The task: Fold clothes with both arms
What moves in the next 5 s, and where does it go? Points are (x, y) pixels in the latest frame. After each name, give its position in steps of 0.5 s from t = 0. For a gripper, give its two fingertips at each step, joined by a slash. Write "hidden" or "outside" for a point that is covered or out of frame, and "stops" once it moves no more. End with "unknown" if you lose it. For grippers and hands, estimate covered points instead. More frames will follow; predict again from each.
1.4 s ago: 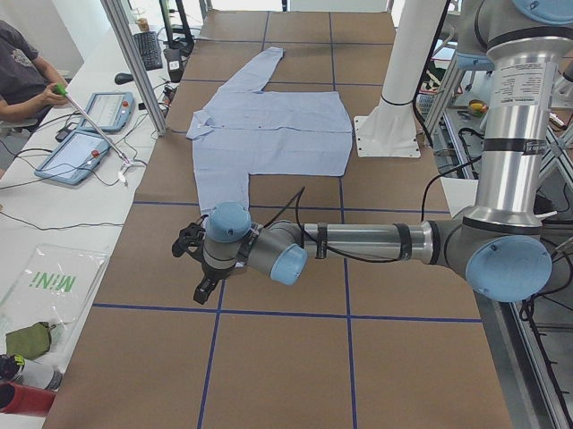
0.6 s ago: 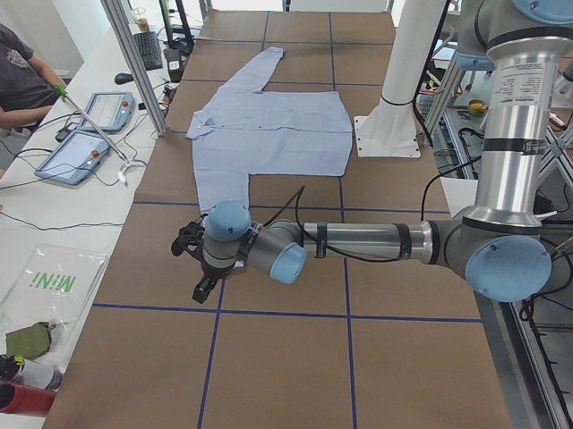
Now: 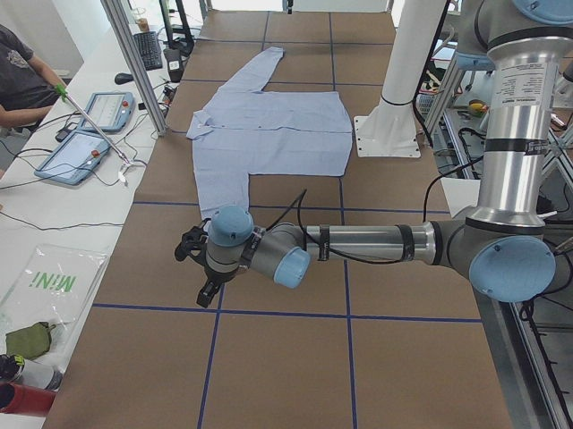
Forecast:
robot's right gripper: (291, 14)/(290, 9) (290, 20)/(288, 15) (280, 29)/(282, 24) (274, 37)/(278, 32) (276, 47)/(282, 43) (278, 51)/(283, 46) (281, 51)/(284, 49) (282, 48)/(282, 48) (263, 52)/(264, 52) (244, 73)/(244, 73) (231, 105)/(231, 105)

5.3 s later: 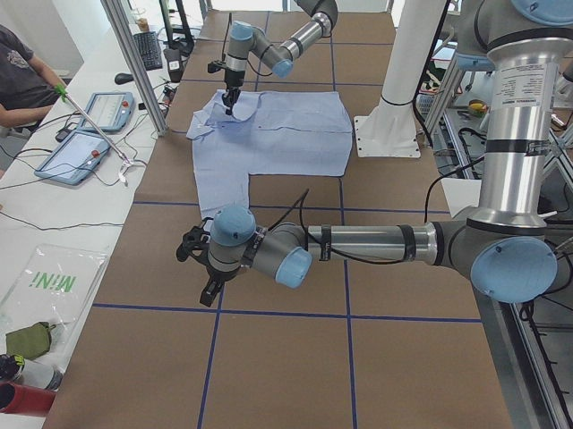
robot's left gripper: (210, 298)/(226, 271) (210, 298)/(226, 270) (210, 298)/(226, 271) (213, 296)/(229, 269) (217, 298)/(229, 270) (227, 281)/(231, 254) (240, 276)/(242, 255) (243, 271)/(244, 254) (239, 268)/(240, 253) (239, 264)/(240, 258) (229, 232)/(229, 232)
robot's right gripper: (229, 116)/(229, 116) (232, 122)/(232, 122) (235, 127)/(235, 127) (238, 135)/(241, 132) (237, 130)/(245, 124) (237, 100)/(244, 95) (238, 77)/(244, 72) (240, 74)/(245, 70) stops

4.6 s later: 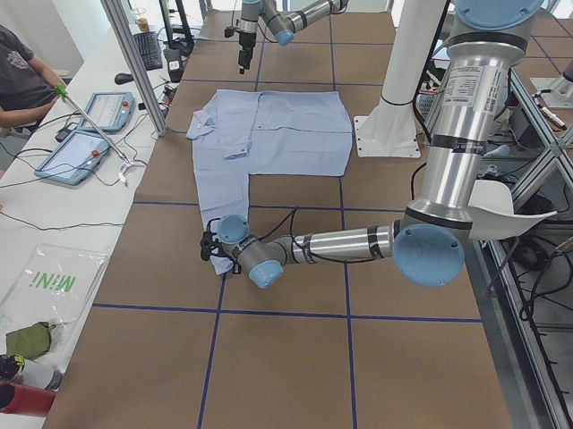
light blue long-sleeved shirt: (263, 145) (265, 141) (266, 138) (267, 135) stops
robot's left gripper: (240, 261)/(240, 260) (224, 218)/(224, 218) (219, 148)/(219, 148) (231, 100)/(231, 100) (244, 88)/(244, 88) (254, 90)/(254, 90) (257, 91)/(256, 87) (263, 95)/(259, 81) (272, 111)/(270, 96) (269, 128)/(267, 113) (267, 135)/(265, 119)
robot's right gripper: (242, 74)/(247, 70) (243, 69)/(248, 65) (243, 57)/(247, 53) (243, 52)/(246, 48) (244, 52)/(247, 48) (244, 52)/(248, 48) (245, 53)/(249, 48) (248, 58)/(252, 53) (267, 76)/(274, 72) (306, 85)/(316, 80) (328, 89)/(337, 83)

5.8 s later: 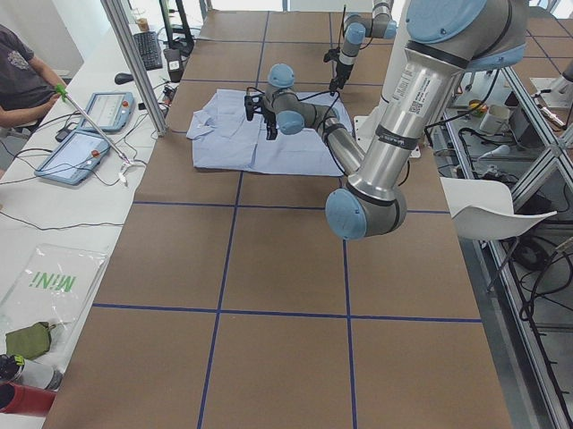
robot's left gripper: (268, 139)/(266, 123) (269, 139)/(267, 124) (269, 139)/(267, 123) (274, 146)/(271, 131) (306, 166)/(301, 151) (332, 171)/(325, 158) (339, 176)/(332, 164) (342, 178)/(335, 167) (342, 180)/(336, 169) (340, 177)/(337, 173) (339, 167)/(339, 167)

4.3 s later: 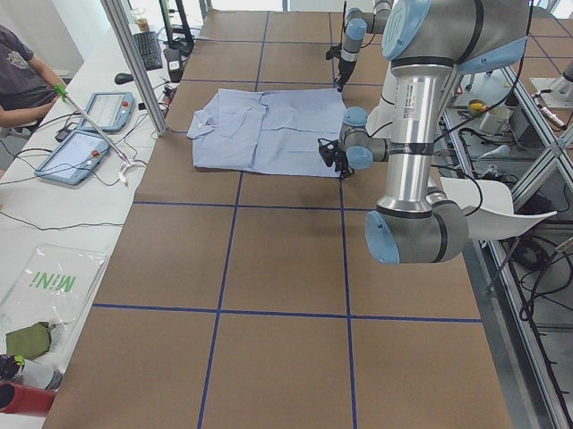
light blue long-sleeved shirt: (270, 132) (269, 131) (269, 129) (267, 128) (259, 128) (250, 128) (246, 128) (242, 128) (238, 129) stops
robot's left gripper: (341, 179)/(336, 171) (339, 171)/(339, 171) (341, 158)/(341, 158) (336, 146)/(336, 146) (310, 138)/(310, 138) (294, 134)/(293, 134) (267, 134)/(267, 134) (238, 147)/(237, 146) (216, 153)/(216, 153) (204, 152)/(203, 152) (198, 158)/(198, 157)
robot's right gripper: (340, 91)/(340, 91) (340, 91)/(340, 91) (337, 88)/(337, 88) (327, 81)/(327, 80) (310, 71)/(310, 71) (299, 62)/(299, 62) (280, 64)/(280, 64) (255, 63)/(256, 63) (242, 68)/(243, 68) (236, 73)/(236, 73) (229, 79)/(229, 79)

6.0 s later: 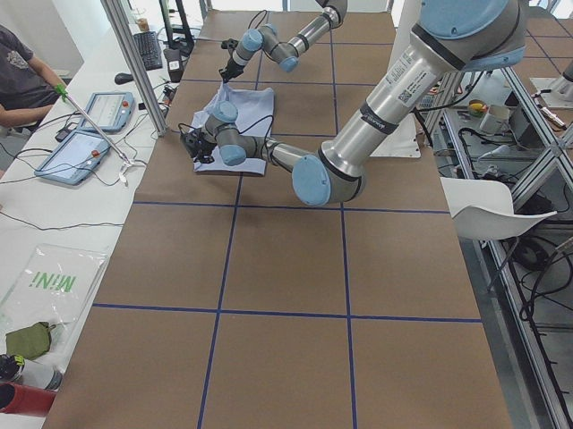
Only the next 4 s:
light blue long-sleeved shirt: (234, 131) (234, 131) (234, 131) (234, 131) (234, 131) (234, 131) (234, 131) (254, 123) (284, 112)
robot's left gripper: (195, 159)/(195, 159) (195, 162)/(191, 155) (196, 161)/(192, 154) (197, 164)/(194, 157) (198, 166)/(195, 159) (199, 168)/(195, 161) (199, 167)/(195, 160) (202, 160)/(199, 153) (221, 152)/(218, 145)
robot's right gripper: (225, 81)/(226, 81) (221, 81)/(228, 80) (238, 81)/(245, 80) (259, 83)/(268, 81) (265, 89)/(274, 87) (267, 92)/(274, 90) (270, 91)/(271, 91) (292, 85)/(292, 85) (336, 88)/(336, 87)

